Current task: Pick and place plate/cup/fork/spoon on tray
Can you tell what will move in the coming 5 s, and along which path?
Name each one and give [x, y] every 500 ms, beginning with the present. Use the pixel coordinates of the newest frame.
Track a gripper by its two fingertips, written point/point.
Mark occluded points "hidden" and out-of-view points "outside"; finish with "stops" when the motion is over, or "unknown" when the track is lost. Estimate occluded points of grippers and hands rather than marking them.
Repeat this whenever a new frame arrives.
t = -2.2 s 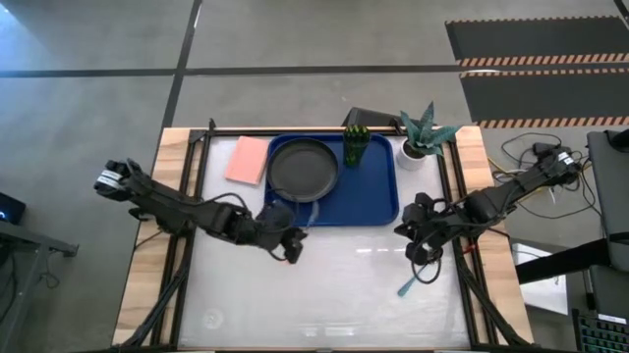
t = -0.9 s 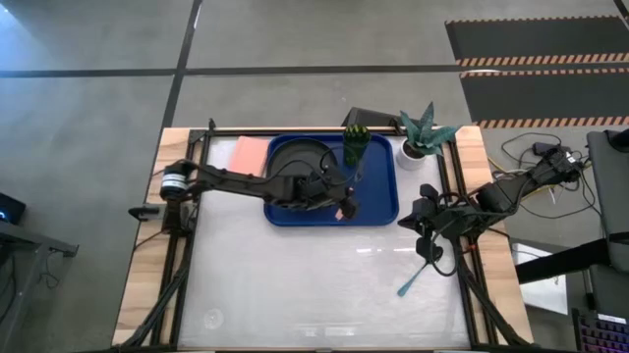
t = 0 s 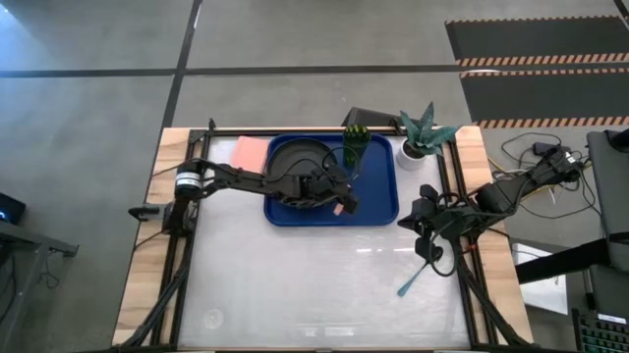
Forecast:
robot's left gripper: [350, 186]/[352, 187] [349, 186]/[351, 187] [350, 187]/[352, 188] [349, 186]/[350, 187] [348, 183]/[353, 186] [350, 186]/[353, 194] [302, 196]/[304, 206] [276, 193]/[277, 203] stops
robot's right gripper: [399, 225]/[399, 225] [399, 225]/[399, 225] [399, 225]/[399, 225] [398, 225]/[398, 225] [398, 225]/[398, 225] [395, 223]/[395, 223] [379, 219]/[379, 219] [358, 195]/[358, 195] [337, 201]/[337, 201] [338, 205]/[338, 205] [349, 207]/[349, 207]

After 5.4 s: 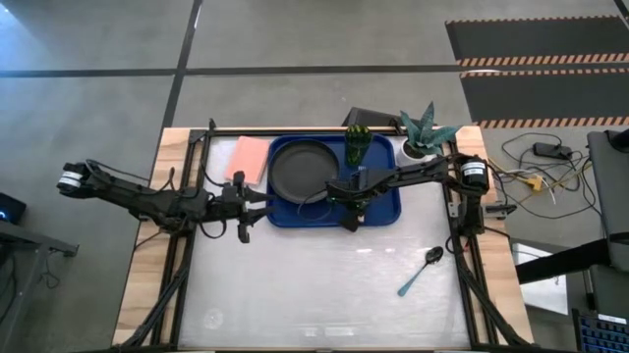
spoon with teal handle: [421, 272] [421, 272] [421, 272] [421, 272] [421, 272] [421, 272] [419, 273] [417, 277] [398, 248] [385, 210] [383, 203]
robot's right gripper: [353, 208]/[353, 208] [365, 215]/[365, 215] [385, 254]/[385, 254] [415, 268]/[415, 268] [418, 271]/[425, 273] [416, 270]/[428, 272] [417, 272]/[417, 272] [414, 274]/[414, 274] [394, 245]/[395, 245] [382, 204]/[382, 204] [381, 187]/[381, 187]

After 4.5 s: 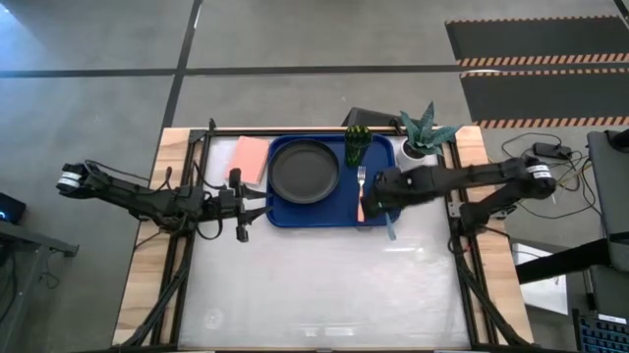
spoon with teal handle: [385, 210] [383, 203] [380, 196] [378, 192] stops
robot's right gripper: [382, 204]/[382, 204] [381, 187]/[381, 187] [375, 190]/[375, 190] [373, 190]/[374, 190] [375, 184]/[375, 184] [374, 185]/[375, 185] [374, 186]/[374, 186] [374, 186]/[374, 186] [372, 187]/[375, 187] [368, 186]/[375, 186] [366, 212]/[368, 208]

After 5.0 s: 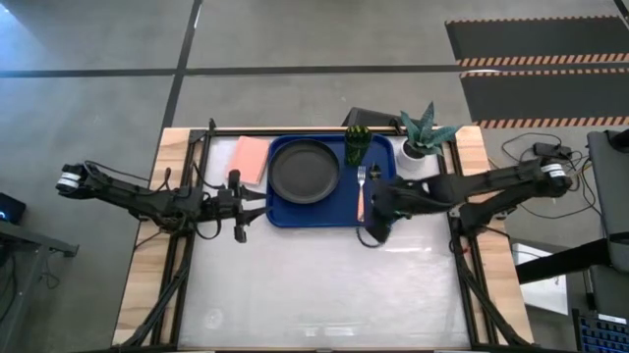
robot's left gripper: [269, 195]/[270, 205] [268, 225]/[267, 226] [258, 201]/[258, 201] [246, 195]/[246, 195] [239, 198]/[239, 199] [247, 204]/[247, 204] stops
robot's right gripper: [366, 212]/[368, 208] [358, 233]/[357, 227] [378, 215]/[377, 211] [391, 214]/[390, 209] [402, 212]/[401, 208] [407, 215]/[406, 210] [399, 221]/[398, 216] stops

